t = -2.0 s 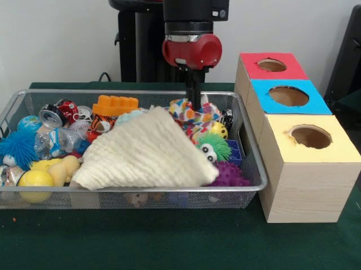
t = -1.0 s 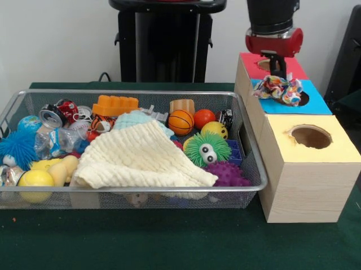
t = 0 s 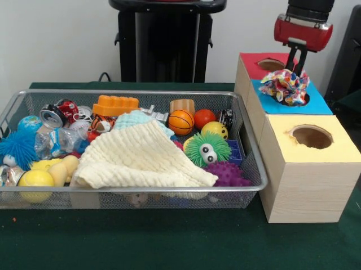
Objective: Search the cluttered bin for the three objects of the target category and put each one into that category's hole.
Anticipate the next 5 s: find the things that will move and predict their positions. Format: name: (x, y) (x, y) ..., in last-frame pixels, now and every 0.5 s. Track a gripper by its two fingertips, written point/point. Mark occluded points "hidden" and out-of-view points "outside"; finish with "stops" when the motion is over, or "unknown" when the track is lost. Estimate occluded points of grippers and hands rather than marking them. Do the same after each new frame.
multicolored spotted cloth: (285, 87) (266, 80) (251, 87) (270, 106) (300, 122) (294, 134) (289, 140) (291, 139) (296, 138) (305, 136) (312, 135)
gripper: (288, 79)/(288, 79) (270, 62)/(270, 62) (253, 77)/(253, 77) (277, 95)/(277, 95) (306, 110)/(306, 110) (298, 121)/(298, 121) (289, 131)/(289, 131) (292, 132)/(292, 132) (300, 133)/(300, 133) (309, 135)/(309, 135) (312, 153)/(312, 153)

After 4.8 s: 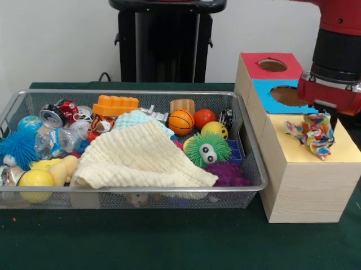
multicolored spotted cloth: (313, 134) (311, 137) (311, 138) (310, 140) (310, 141) (310, 140) (310, 138) (309, 137) (306, 138) stops
gripper: (315, 145)/(315, 145) (311, 164)/(311, 164) (312, 165)/(312, 165) (315, 170)/(315, 170) (318, 167)/(318, 167) (316, 168)/(316, 168) (308, 162)/(308, 162) (296, 160)/(296, 160) (293, 148)/(293, 148) (295, 133)/(295, 133) (303, 133)/(286, 128)

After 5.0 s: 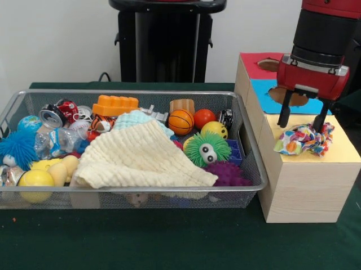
multicolored spotted cloth: (305, 139) (305, 137) (311, 134) (315, 133) stops
gripper: (302, 133)/(286, 129) (304, 132)/(281, 126) (303, 112)/(280, 106) (297, 92)/(296, 92) (302, 85)/(302, 85) (318, 84)/(318, 84) (321, 98)/(321, 98) (326, 102)/(326, 102) (316, 103)/(316, 103) (298, 109)/(298, 109) (293, 123)/(293, 123)

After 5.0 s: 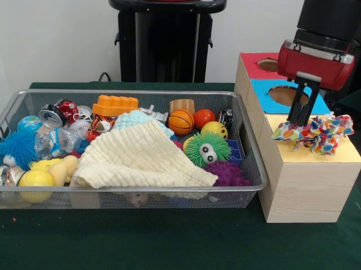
multicolored spotted cloth: (315, 133) (319, 134) (321, 134) (321, 134) (326, 134) (323, 139) (320, 141) (321, 136) (319, 133) stops
gripper: (293, 123)/(293, 123) (293, 128)/(293, 128) (296, 129)/(296, 129) (295, 141)/(295, 141) (301, 147)/(301, 147) (303, 169)/(303, 169) (310, 163)/(310, 163) (305, 135)/(305, 135) (291, 114)/(291, 114) (285, 105)/(285, 105) (281, 94)/(281, 94)

